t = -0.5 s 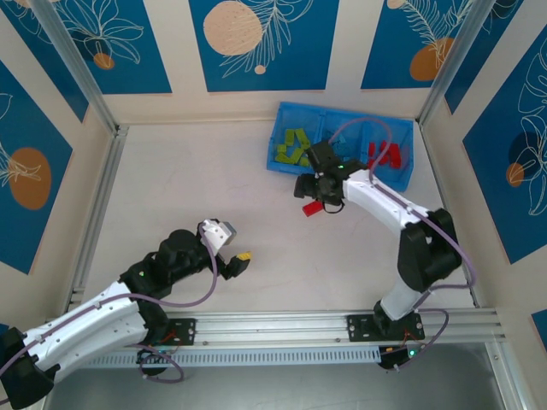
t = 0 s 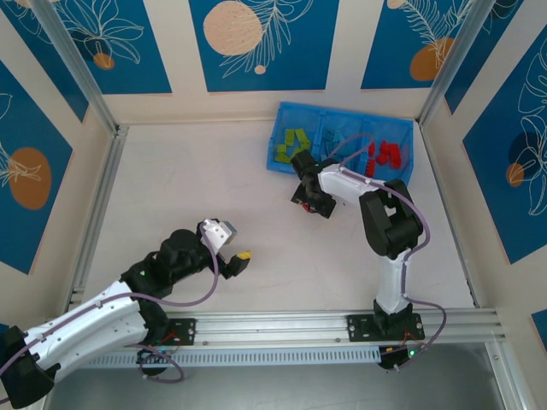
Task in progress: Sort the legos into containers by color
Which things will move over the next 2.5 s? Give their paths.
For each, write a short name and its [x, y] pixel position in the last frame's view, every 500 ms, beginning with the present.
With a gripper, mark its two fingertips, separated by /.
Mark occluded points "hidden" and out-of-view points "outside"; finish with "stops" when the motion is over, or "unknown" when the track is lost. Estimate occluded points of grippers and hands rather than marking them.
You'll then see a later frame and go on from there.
red lego brick: [313, 208] hidden hidden hidden [381, 160] hidden
robot's left gripper: [226, 227]/[248, 252] [227, 228]/[249, 252] [227, 228]/[249, 252] [227, 228]/[249, 252] [222, 225]/[245, 249] [185, 211]/[216, 223]
robot's right gripper: [303, 203]/[323, 212] [313, 210]/[321, 214] [317, 219]/[326, 223] [383, 159]/[390, 164] [377, 149]/[390, 159] [358, 185]/[379, 191]

